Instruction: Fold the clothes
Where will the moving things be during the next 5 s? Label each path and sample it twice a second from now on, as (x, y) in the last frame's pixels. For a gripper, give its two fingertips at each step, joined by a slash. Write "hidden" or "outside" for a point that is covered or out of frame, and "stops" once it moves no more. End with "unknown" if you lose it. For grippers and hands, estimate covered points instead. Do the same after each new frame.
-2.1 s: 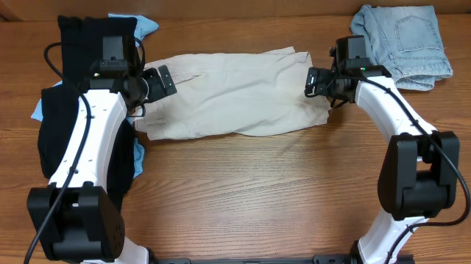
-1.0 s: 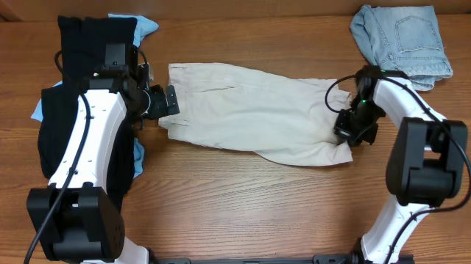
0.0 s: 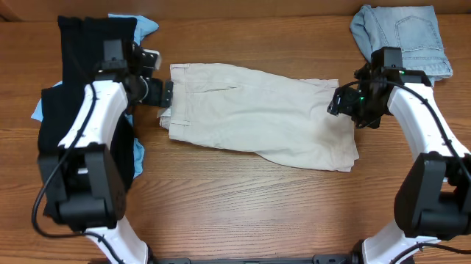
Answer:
beige shorts: (261, 116) (261, 116) (249, 116) (238, 116) (232, 117) (243, 123) (254, 129) (267, 134) (280, 133) (282, 134) (284, 132)
robot's left gripper: (141, 90)/(173, 95) (163, 103)/(190, 109) (196, 107)/(201, 108) (191, 107)/(192, 107) (166, 79)/(167, 79) (186, 81)/(188, 81) (224, 87)/(226, 87) (259, 100)/(261, 101) (281, 96)/(312, 113) (250, 59)/(286, 72) (198, 44)/(238, 51)
robot's right gripper: (329, 110)/(354, 119) (329, 111)/(353, 120) (331, 112)/(351, 119) (330, 112)/(345, 118) (326, 117)/(326, 117) (302, 130)/(302, 130) (302, 130)/(302, 130) (331, 97)/(331, 97) (366, 90)/(366, 90) (342, 101)/(354, 109) (287, 115)/(300, 116)

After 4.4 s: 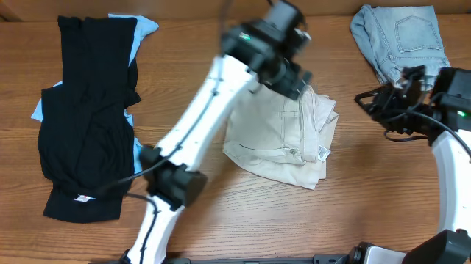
beige shorts: (281, 134) (284, 133) (286, 131) (290, 132) (294, 135) (294, 135) (294, 135) (286, 131) (283, 107) (321, 59) (371, 24)
robot's left gripper: (267, 74)/(302, 89) (199, 44)/(238, 51) (200, 47)/(238, 53) (200, 52)/(238, 58) (200, 52)/(238, 58) (200, 52)/(238, 59) (200, 53)/(238, 60) (200, 55)/(238, 62) (199, 57)/(237, 63) (192, 57)/(231, 64) (190, 55)/(228, 63)
robot's right gripper: (355, 99)/(364, 106) (287, 113)/(305, 114) (312, 117)/(312, 117) (319, 133)/(320, 133) (310, 124)/(340, 137) (325, 132)/(353, 151) (323, 141)/(349, 160) (314, 138)/(324, 146) (303, 110)/(304, 111) (335, 31)/(335, 32) outside

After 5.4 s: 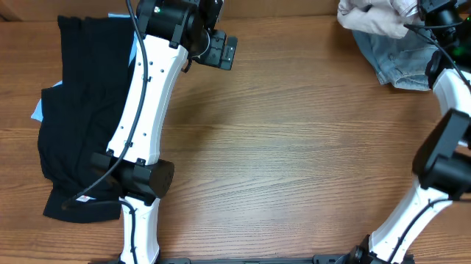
beige shorts: (381, 13) (394, 33) (397, 41) stops
robot's right gripper: outside (414, 27)/(416, 45) (429, 40)/(442, 66) outside (394, 44)/(425, 53) (417, 26)/(449, 41) outside outside outside outside (372, 40)/(421, 34)

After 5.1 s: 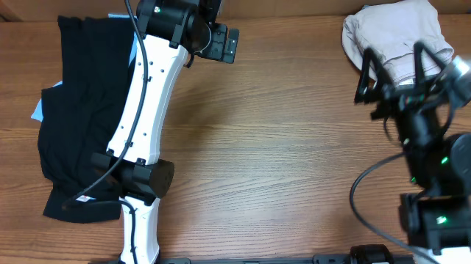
robot's left gripper: (192, 43)/(231, 50) (192, 43)/(231, 50) (192, 43)/(231, 50) (192, 43)/(231, 50) (192, 43)/(231, 50) (192, 43)/(231, 50) (201, 33)/(239, 44) (181, 82)/(217, 104) (130, 131)/(173, 144) (121, 140)/(164, 149) (128, 151)/(169, 160)
robot's right gripper: (366, 57)/(413, 52) (347, 122)/(387, 115) (339, 145)/(376, 139) (329, 151)/(363, 147) stops

